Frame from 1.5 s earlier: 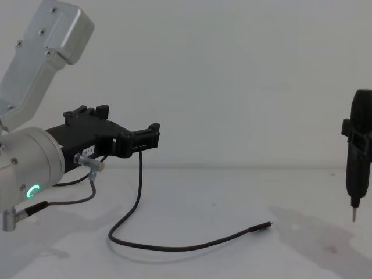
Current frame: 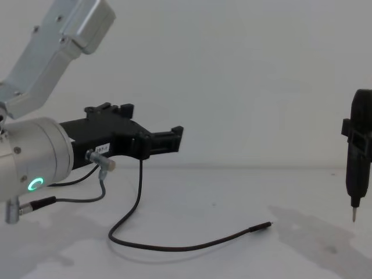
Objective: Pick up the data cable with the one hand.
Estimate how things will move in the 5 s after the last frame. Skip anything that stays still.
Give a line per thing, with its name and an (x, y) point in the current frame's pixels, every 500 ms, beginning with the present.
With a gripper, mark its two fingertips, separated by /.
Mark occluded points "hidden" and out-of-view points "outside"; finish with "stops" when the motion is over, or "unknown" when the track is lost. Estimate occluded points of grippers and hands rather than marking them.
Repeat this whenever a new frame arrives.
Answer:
black data cable: (135, 206) (135, 206) (135, 206) (135, 206) (135, 206) (135, 206) (135, 206) (135, 206) (134, 205) (128, 202) (123, 198)
left gripper: (177, 138)/(128, 112) (200, 158)/(157, 120) (201, 192)/(168, 144) (200, 212)/(170, 163) (205, 225)/(176, 176) (213, 234)/(184, 185) (216, 241)/(187, 191) (219, 247)/(190, 197) (220, 251)/(193, 203) (215, 242)/(197, 212) (209, 233)/(202, 220)

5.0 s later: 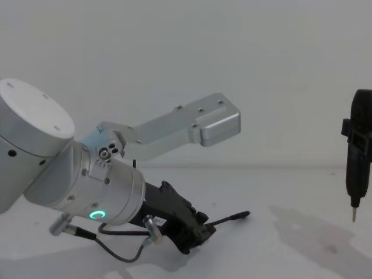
black data cable: (123, 198) (123, 196) (126, 190) (136, 176) (144, 163) (146, 158) stops
black test pen: (359, 151) (359, 151) (362, 135) (362, 96) (362, 60) (356, 43) (342, 38) (333, 39) (328, 41) stops
left gripper: (209, 233)/(202, 220) (208, 230)/(204, 222) (214, 216)/(209, 209) (228, 182)/(223, 174) (239, 153)/(233, 145) (241, 143)/(236, 135) (243, 140)/(237, 131) stops
right gripper: (354, 138)/(346, 127) (354, 138)/(346, 127) (357, 121)/(349, 111) (362, 77)/(353, 67) (367, 35)/(356, 26) (363, 15)/(352, 6) (349, 11)/(338, 2) (340, 13)/(329, 4) (335, 15)/(323, 7) stops

